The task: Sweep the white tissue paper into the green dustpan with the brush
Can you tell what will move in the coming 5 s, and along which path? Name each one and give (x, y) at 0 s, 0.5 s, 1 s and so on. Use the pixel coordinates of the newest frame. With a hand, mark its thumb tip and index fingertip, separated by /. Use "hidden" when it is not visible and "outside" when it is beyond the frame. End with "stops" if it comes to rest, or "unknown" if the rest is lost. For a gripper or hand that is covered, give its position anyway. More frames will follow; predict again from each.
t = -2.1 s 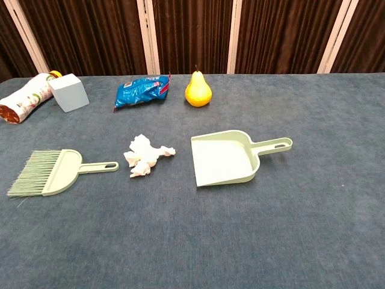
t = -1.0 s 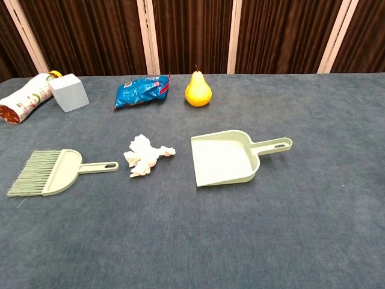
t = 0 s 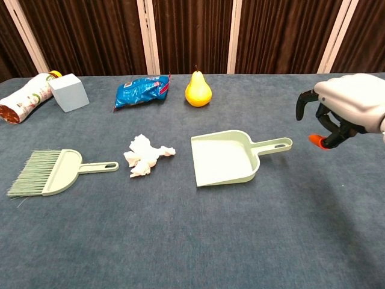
green dustpan: (230, 157) (230, 157) (230, 157) (230, 157) (230, 156) (234, 153) (243, 149) (251, 153) (256, 158) stops
left robot hand: outside outside outside outside outside outside outside outside (32, 134)/(45, 110) (67, 161)/(78, 138) (84, 171)/(91, 152)
right robot hand: (310, 137)/(299, 118) (297, 148)/(284, 125) (288, 154)/(274, 128) (285, 158)/(274, 136) (284, 162)/(276, 145) (288, 158)/(282, 142) (298, 152)/(291, 136) (305, 154)/(297, 140) (309, 157)/(300, 143) (310, 156)/(300, 143) (312, 156)/(302, 143)

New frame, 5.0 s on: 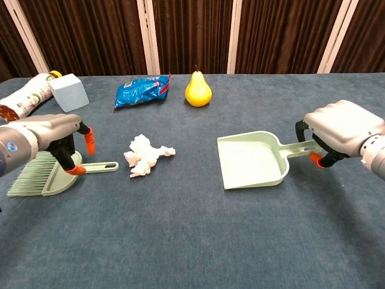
green hand brush: (58, 172) (58, 172) (67, 163) (93, 149) (125, 139) (154, 142) (191, 129) (189, 100) (162, 93) (151, 101) (173, 119)
green dustpan: (258, 159) (261, 160) (263, 159) (260, 158) (258, 157) (262, 158) (268, 154) (266, 158) (250, 158) (257, 148) (264, 144)
long white tissue piece: (150, 148) (150, 148) (150, 148) (150, 148) (151, 149) (161, 151) (190, 150) (203, 142) (202, 137) (205, 137) (206, 137)
crumpled white tissue wad: (139, 163) (139, 163) (139, 163) (139, 163) (141, 163) (157, 165) (200, 166) (222, 159) (208, 161) stops
left robot hand: (84, 171)/(91, 152) (92, 174)/(97, 160) (101, 159)/(104, 147) (118, 137)/(121, 123) (141, 121)/(143, 107) (173, 123)/(174, 109) (209, 106)/(208, 91) (200, 72)/(199, 57) (168, 67)/(171, 55) (160, 78)/(163, 65) (186, 100)/(188, 87)
right robot hand: (312, 156)/(302, 143) (314, 156)/(305, 143) (315, 155)/(306, 141) (314, 153)/(304, 140) (312, 153)/(303, 139) (316, 153)/(307, 139) (322, 150)/(313, 135) (321, 152)/(312, 138) (304, 154)/(296, 140) (310, 145)/(302, 131) (317, 141)/(309, 127)

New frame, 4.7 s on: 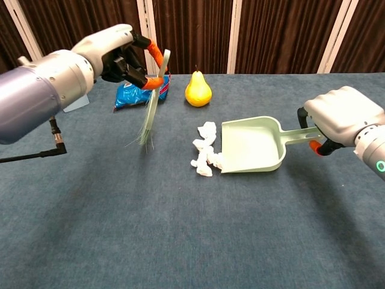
green hand brush: (153, 104) (186, 129) (223, 120) (244, 95) (218, 92) (196, 93) (199, 113) (222, 124) (245, 115) (245, 93) (221, 87)
green dustpan: (259, 144) (267, 144) (266, 137) (268, 144) (271, 146) stops
long white tissue piece: (206, 137) (206, 137) (212, 134) (210, 135) (210, 135) (211, 135) (211, 135) (215, 133) (224, 130) (229, 132) (229, 131)
crumpled white tissue wad: (208, 161) (208, 161) (220, 160) (217, 160) (218, 160) (219, 160) (219, 160) (229, 159) (249, 157) (259, 157) (256, 156)
left robot hand: (161, 81)/(164, 69) (203, 112)/(205, 99) (240, 101)/(239, 86) (257, 70)/(253, 55) (229, 68)/(227, 53) (206, 71)/(204, 56) (212, 94)/(211, 79) (237, 105)/(235, 91) (258, 93)/(254, 78) (255, 68)/(250, 53) (229, 64)/(224, 48)
right robot hand: (312, 143)/(304, 129) (321, 140)/(312, 126) (322, 137)/(314, 122) (324, 138)/(315, 124) (325, 140)/(316, 126) (327, 142)/(318, 128) (327, 142)/(318, 128) (328, 143)/(319, 129) (328, 144)/(319, 130) (328, 143)/(319, 129) (325, 141)/(316, 127)

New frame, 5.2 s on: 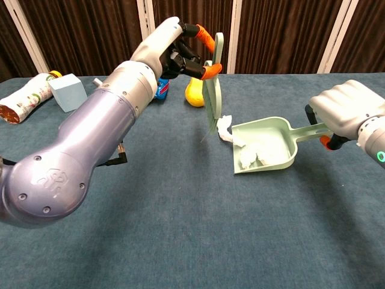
green hand brush: (213, 89) (207, 96) (213, 101) (225, 111) (254, 116) (257, 102) (224, 78) (201, 72) (194, 76) (190, 96) (199, 78)
green dustpan: (270, 144) (270, 142) (275, 138) (277, 135) (281, 134) (279, 134) (273, 138) (257, 144) (242, 152) (243, 158) (247, 155)
long white tissue piece: (229, 131) (229, 131) (230, 132) (233, 132) (237, 132) (236, 133) (237, 133) (221, 135) (206, 141) (196, 151) (186, 154)
crumpled white tissue wad: (255, 155) (256, 153) (258, 149) (256, 148) (271, 145) (271, 144) (264, 148) (249, 154) (233, 164) (235, 169) (236, 166)
left robot hand: (220, 67)/(215, 52) (215, 76)/(212, 61) (220, 82)/(216, 67) (240, 92)/(236, 77) (272, 96)/(266, 80) (273, 78)/(264, 59) (237, 52)/(228, 32) (210, 44)/(200, 25) (202, 52)/(193, 33) (198, 73)/(192, 55) (205, 52)/(196, 33)
right robot hand: (322, 139)/(314, 125) (322, 135)/(313, 122) (326, 133)/(318, 120) (329, 132)/(321, 118) (333, 130)/(325, 116) (332, 130)/(324, 116) (325, 136)/(318, 121) (308, 141)/(300, 126) (294, 149)/(285, 134) (295, 150)/(286, 136) (299, 151)/(291, 137)

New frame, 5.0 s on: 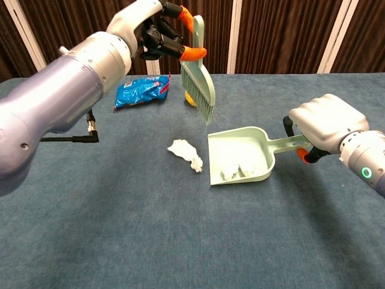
green hand brush: (199, 78) (180, 103) (183, 116) (188, 126) (214, 115) (204, 103) (171, 112) (186, 128) (217, 120) (235, 101) (207, 66)
green dustpan: (247, 155) (244, 157) (246, 157) (247, 158) (249, 157) (250, 156) (251, 156) (257, 156) (261, 155) (266, 156) (259, 155)
long white tissue piece: (186, 154) (186, 154) (187, 155) (188, 157) (210, 152) (209, 151) (208, 151) (216, 152) (234, 152) (253, 151) (247, 137)
crumpled white tissue wad: (236, 166) (234, 169) (237, 168) (238, 169) (240, 166) (241, 166) (242, 166) (250, 165) (261, 162) (272, 160) (263, 151)
left robot hand: (205, 52)/(196, 33) (186, 80)/(181, 59) (189, 93)/(189, 78) (197, 105)/(196, 86) (235, 81)/(220, 66) (228, 68)/(213, 55) (195, 83)/(183, 69) (212, 99)/(198, 86) (244, 86)/(227, 74) (259, 59)/(238, 48) (229, 17)/(206, 5)
right robot hand: (299, 151)/(291, 137) (297, 154)/(288, 140) (298, 154)/(289, 139) (298, 156)/(291, 141) (301, 153)/(293, 139) (302, 151)/(294, 136) (303, 152)/(296, 137) (309, 152)/(301, 138) (313, 151)/(305, 138) (319, 152)/(311, 138) (328, 153)/(299, 113)

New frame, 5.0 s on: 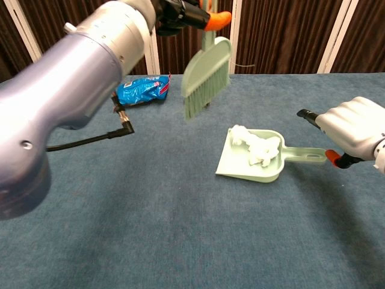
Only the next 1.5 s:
green hand brush: (207, 66) (163, 47) (90, 97) (77, 188)
crumpled white tissue wad: (263, 151) (263, 160) stops
left robot hand: (229, 17)/(206, 5) outside (95, 70)/(100, 44) (62, 82)/(75, 17)
right robot hand: (328, 153)/(299, 113) (353, 146)/(322, 103) (380, 125)/(364, 81) outside

